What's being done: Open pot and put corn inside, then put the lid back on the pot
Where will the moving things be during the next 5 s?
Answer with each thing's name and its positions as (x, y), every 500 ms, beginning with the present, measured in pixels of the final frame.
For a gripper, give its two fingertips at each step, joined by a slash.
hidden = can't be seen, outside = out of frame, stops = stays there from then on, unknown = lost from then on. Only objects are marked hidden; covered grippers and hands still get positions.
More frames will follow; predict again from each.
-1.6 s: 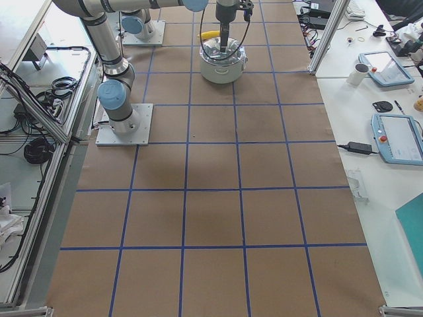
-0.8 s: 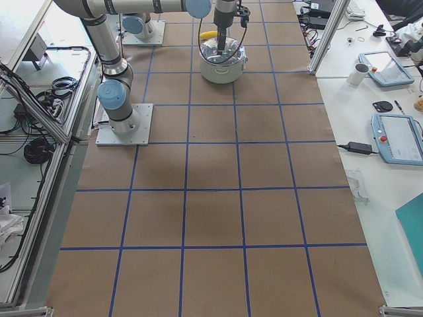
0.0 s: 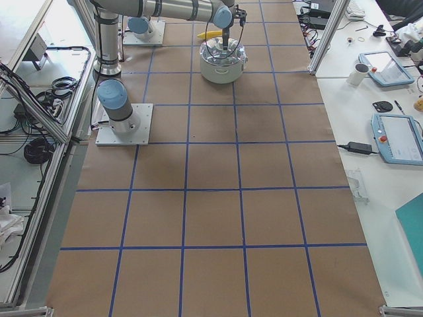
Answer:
yellow corn cob: (211, 34) (211, 34) (211, 34) hidden hidden hidden (221, 9) (224, 15) (228, 23) (228, 31) (227, 38)
robot's left gripper: (217, 6)/(217, 14) (216, 17)/(216, 25) (219, 24)/(219, 32) (220, 30)/(220, 38) (219, 33)/(219, 40) (219, 32)/(219, 36) (226, 13)/(227, 16) (232, 9)/(233, 12) (236, 23)/(236, 26) (237, 31)/(237, 34) (236, 37)/(236, 40)
robot's right gripper: (226, 41)/(226, 51) (224, 45)/(223, 52) (224, 43)/(223, 48) (224, 36)/(223, 42) (220, 38)/(219, 44) (218, 40)/(218, 46) stops

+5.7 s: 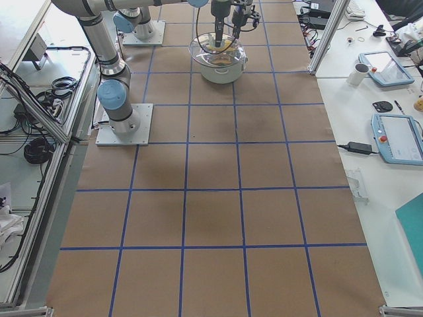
glass pot lid: (216, 50) (216, 50) (216, 50) (219, 49) (225, 47) (230, 46) (227, 47) (226, 48) stops
yellow corn cob: (224, 48) (224, 54) (223, 57) stops
robot's left gripper: (232, 45)/(232, 48) (234, 44)/(234, 49) (236, 39)/(237, 49) (240, 26)/(239, 35) (242, 1)/(242, 9) outside stops
robot's right gripper: (218, 41)/(218, 47) (218, 41)/(218, 47) (218, 41)/(218, 47) (219, 41)/(219, 47) (225, 39)/(225, 45) (230, 39)/(231, 44) (228, 41)/(228, 46) (224, 44)/(225, 49) stops

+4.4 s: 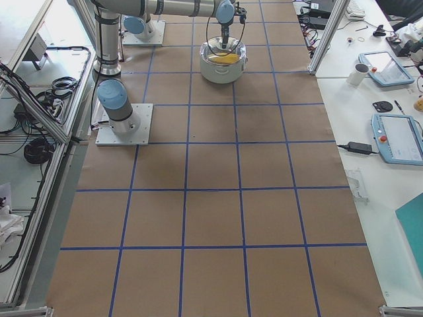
robot's right gripper: (224, 44)/(224, 50) (223, 44)/(224, 50) (223, 44)/(224, 50) (223, 45)/(224, 51) (223, 46)/(224, 51) (223, 43)/(225, 52) (223, 32)/(225, 42) (221, 32)/(223, 42) (219, 35)/(221, 47) stops

